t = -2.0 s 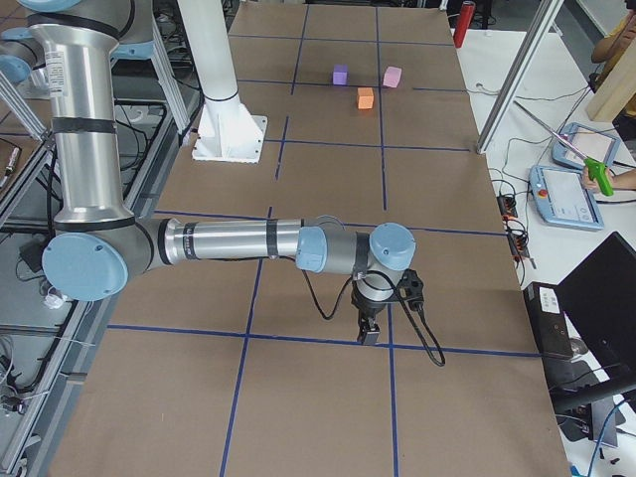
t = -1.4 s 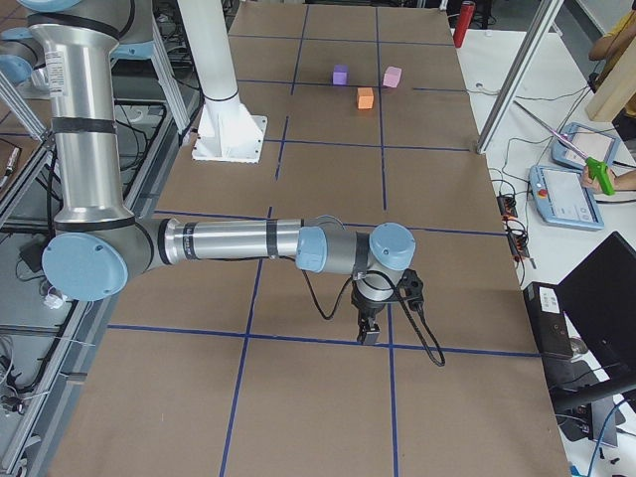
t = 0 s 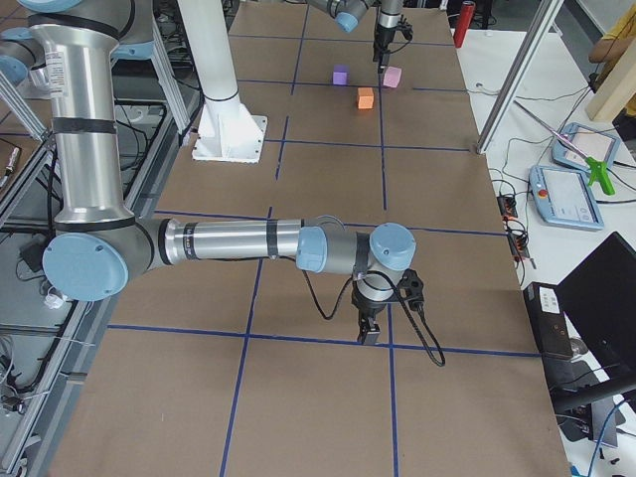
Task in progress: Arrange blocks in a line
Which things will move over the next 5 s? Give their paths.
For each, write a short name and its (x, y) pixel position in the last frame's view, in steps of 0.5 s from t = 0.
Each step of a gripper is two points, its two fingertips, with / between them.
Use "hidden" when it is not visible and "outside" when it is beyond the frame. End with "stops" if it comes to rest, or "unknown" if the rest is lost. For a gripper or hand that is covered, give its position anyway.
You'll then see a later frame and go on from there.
orange block: (366, 98) (366, 98) (366, 98) (366, 98) (366, 98) (366, 83) (368, 59) (369, 35) (366, 51) (364, 70) (362, 79)
robot's left gripper: (371, 67)/(375, 78) (365, 86)/(370, 97) (361, 90)/(365, 101) (360, 92)/(364, 103) (358, 95)/(362, 106) (359, 98)/(362, 105) (367, 65)/(370, 72) (365, 35)/(365, 41) (366, 48)/(367, 53) (362, 72)/(362, 77) (356, 81)/(356, 87)

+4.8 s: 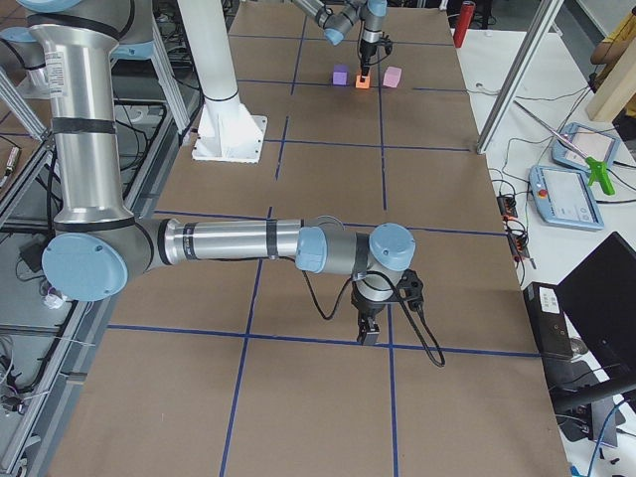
robot's left gripper: (357, 80)/(358, 86) (355, 81)/(356, 87) (356, 80)/(356, 86) (354, 79)/(355, 85) (354, 78)/(355, 83) (355, 74)/(356, 83) (367, 54)/(369, 63) (380, 5)/(380, 15) outside outside outside

